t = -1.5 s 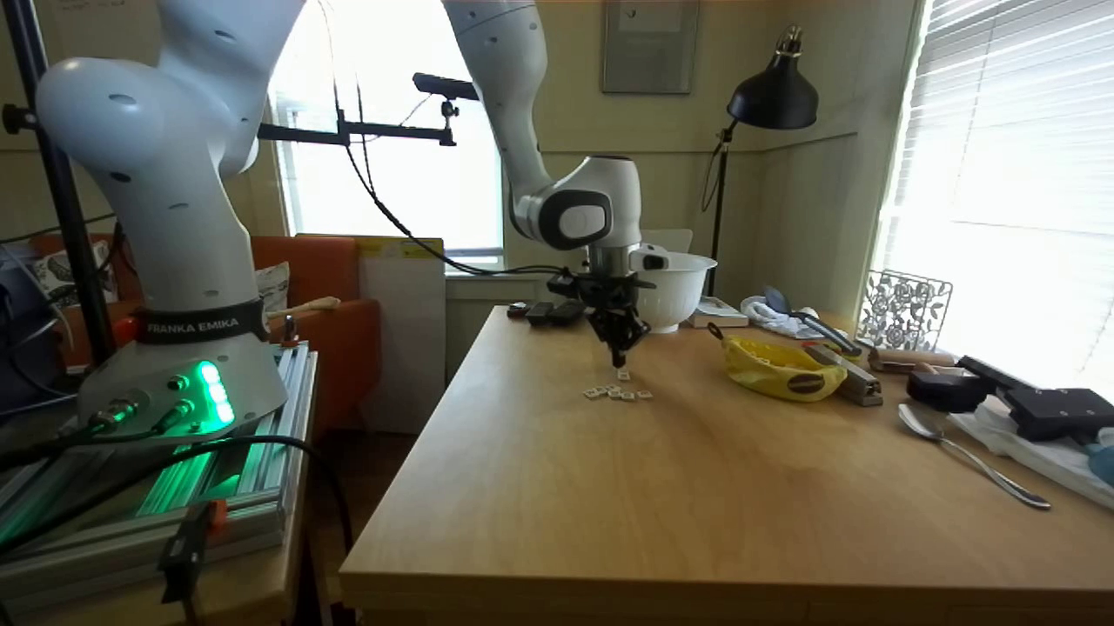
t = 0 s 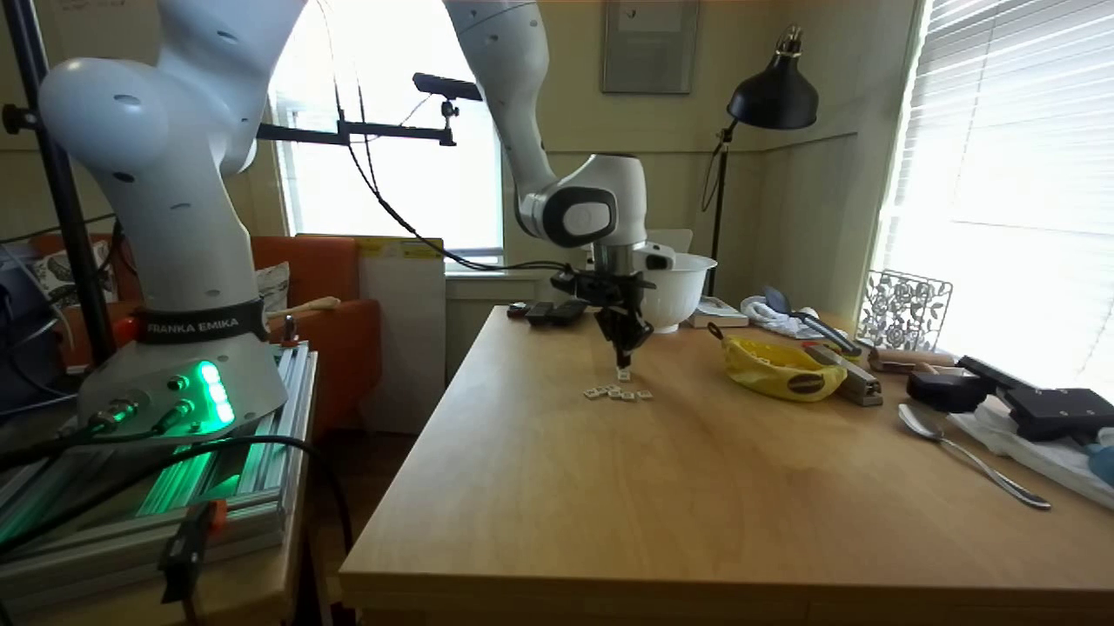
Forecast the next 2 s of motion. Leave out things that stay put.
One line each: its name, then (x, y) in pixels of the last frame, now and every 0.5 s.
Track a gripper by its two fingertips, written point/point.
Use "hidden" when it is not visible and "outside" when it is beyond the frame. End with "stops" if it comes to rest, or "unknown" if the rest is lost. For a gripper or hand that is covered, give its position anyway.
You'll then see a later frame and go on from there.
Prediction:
gripper: (625, 364)/(625, 364) (632, 358)/(631, 358) (639, 353)/(625, 344) (637, 341)/(615, 325) (632, 330)/(613, 315)

